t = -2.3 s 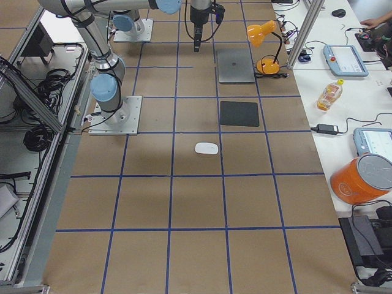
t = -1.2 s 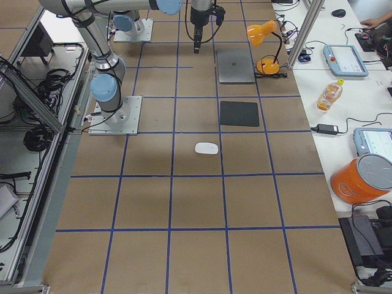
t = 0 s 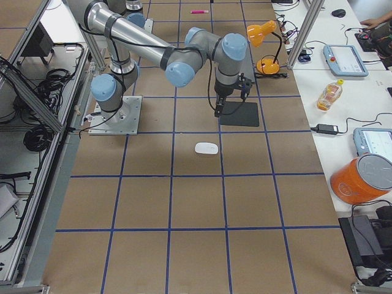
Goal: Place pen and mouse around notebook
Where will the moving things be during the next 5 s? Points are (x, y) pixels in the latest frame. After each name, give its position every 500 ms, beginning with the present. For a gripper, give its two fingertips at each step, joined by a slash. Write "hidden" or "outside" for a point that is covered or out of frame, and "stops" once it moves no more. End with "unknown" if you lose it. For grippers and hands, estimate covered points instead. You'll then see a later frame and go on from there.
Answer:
pink pen: (199, 12) (199, 12) (199, 12) (199, 12) (201, 13) (202, 14) (203, 21) (201, 39) (196, 54) (196, 61) (195, 67)
robot's left gripper: outside/(212, 6) (207, 7)/(207, 14) (207, 10)/(207, 17) (207, 14)/(207, 16) (207, 14)/(207, 15) (208, 12)/(209, 14) (209, 17)/(210, 19) (206, 34)/(208, 35) (197, 52)/(200, 53) (194, 60)/(197, 61) (195, 60)/(200, 61)
robot's right gripper: (222, 109)/(218, 125) (221, 129)/(218, 145) (217, 135)/(215, 151) (212, 140)/(210, 155) (210, 142)/(208, 157) (210, 141)/(208, 156) (210, 141)/(208, 156) (210, 141)/(208, 157) (210, 143)/(208, 156) (210, 145)/(209, 154) (212, 143)/(211, 153)

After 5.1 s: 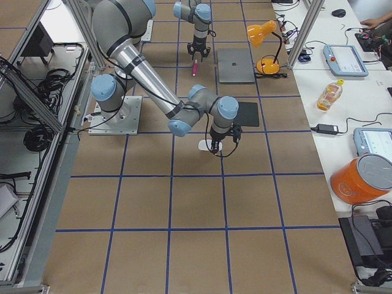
white computer mouse: (210, 145) (223, 131) (235, 117) (242, 110) stops
robot's left gripper: (194, 59)/(202, 61) (204, 41)/(216, 46) (219, 13)/(224, 21) outside/(214, 3) outside outside stops
robot's right gripper: (213, 142)/(212, 152) (224, 126)/(225, 136) (238, 109)/(239, 117) (247, 104)/(248, 112) (247, 105)/(247, 113) (245, 108)/(245, 116) (244, 109)/(244, 117) (247, 102)/(247, 115) (243, 80)/(244, 93) (221, 50)/(219, 63) (208, 43)/(206, 55)

